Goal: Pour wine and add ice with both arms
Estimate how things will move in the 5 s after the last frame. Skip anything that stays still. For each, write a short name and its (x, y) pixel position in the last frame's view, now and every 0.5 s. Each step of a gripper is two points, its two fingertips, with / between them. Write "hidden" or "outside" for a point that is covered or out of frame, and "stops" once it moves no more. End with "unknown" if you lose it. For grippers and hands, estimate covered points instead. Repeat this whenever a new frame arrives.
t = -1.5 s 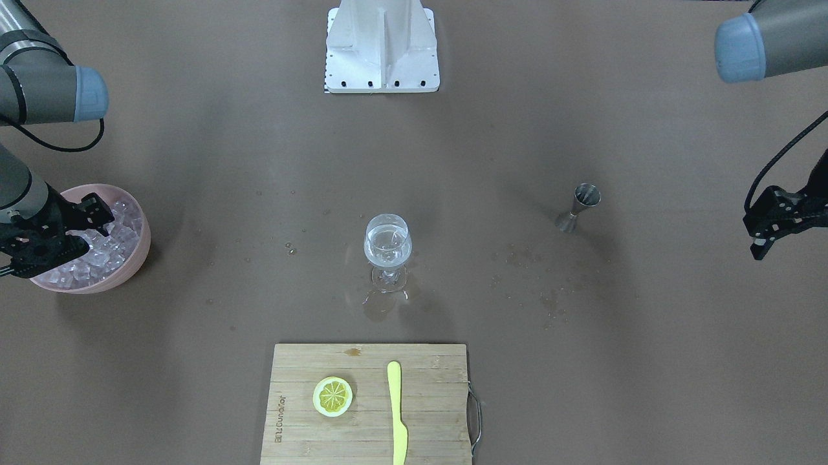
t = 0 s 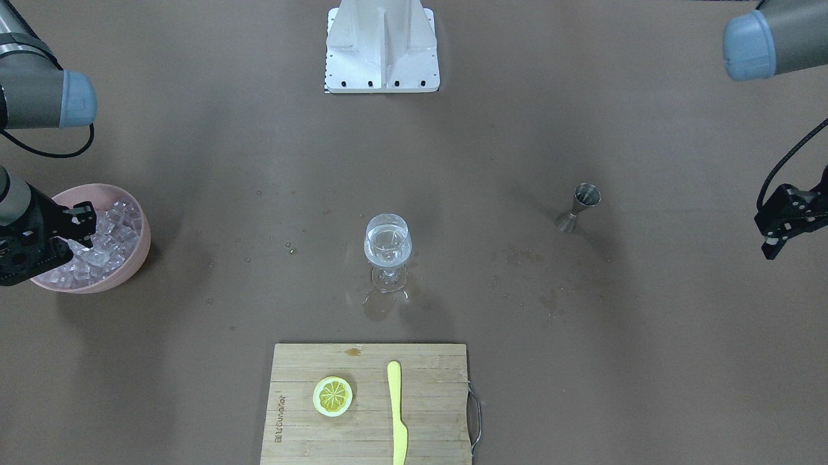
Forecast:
clear ice cube: (79, 245) (108, 234) (137, 223) (207, 213) (286, 204) (351, 203) (378, 220) (384, 236) (387, 243) stops
robot's left gripper: outside/(768, 255) outside/(785, 246) outside outside outside outside outside outside outside outside outside
robot's right gripper: (92, 245)/(76, 251) (98, 240)/(81, 247) (149, 222)/(131, 228) (250, 202)/(233, 208) (311, 195)/(294, 200) (367, 208)/(351, 213) (389, 221)/(373, 225) (392, 221)/(376, 225) (405, 213)/(359, 225) (370, 189)/(314, 203) (240, 175)/(189, 185)

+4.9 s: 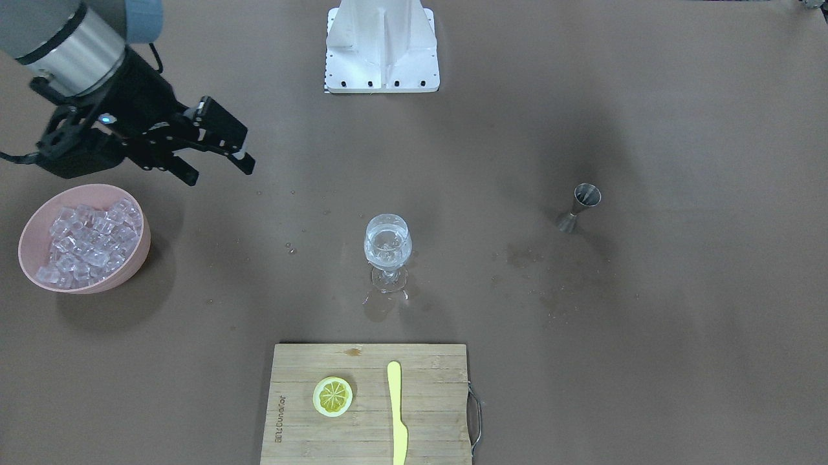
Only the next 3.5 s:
robot's right gripper: (259, 173)/(207, 184) (141, 199)/(89, 206) (28, 207)/outside outside outside stops

